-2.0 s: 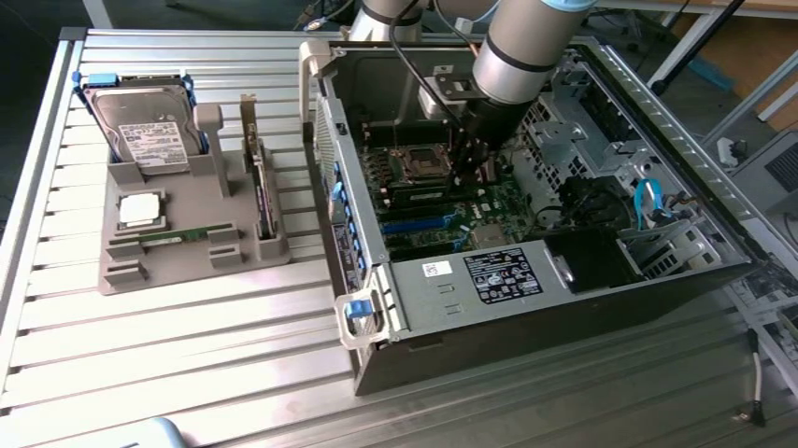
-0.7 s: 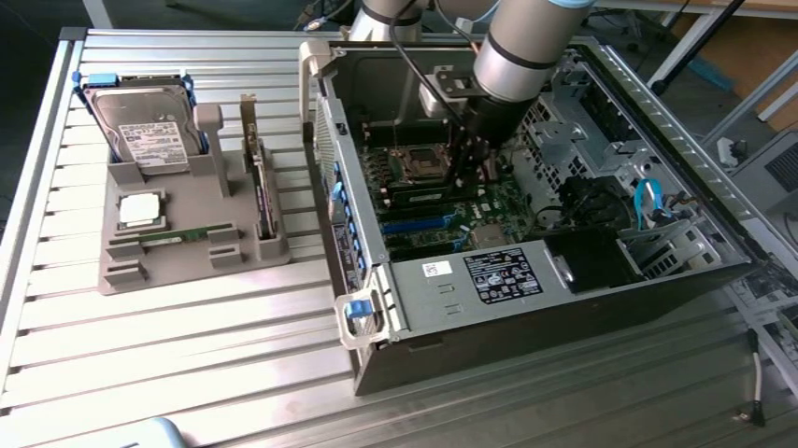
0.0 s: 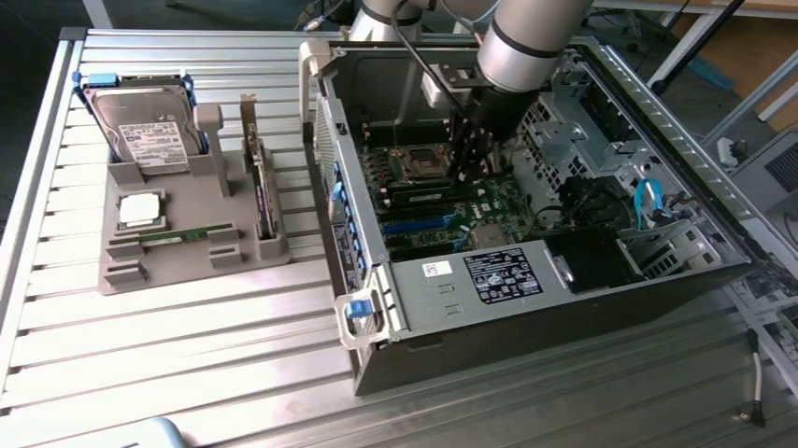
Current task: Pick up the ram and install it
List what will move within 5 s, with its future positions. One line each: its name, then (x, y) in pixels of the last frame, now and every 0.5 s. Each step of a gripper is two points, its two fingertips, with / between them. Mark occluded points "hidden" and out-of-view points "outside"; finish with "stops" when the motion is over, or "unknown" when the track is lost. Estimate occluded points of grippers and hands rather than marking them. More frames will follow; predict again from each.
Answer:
black robot gripper: (456, 188)/(451, 173) (458, 183)/(453, 168) (461, 178)/(455, 163) (463, 172)/(457, 158) (465, 168)/(459, 154) (467, 165)/(461, 151) (469, 160)/(462, 146) (472, 155)/(464, 142) stops

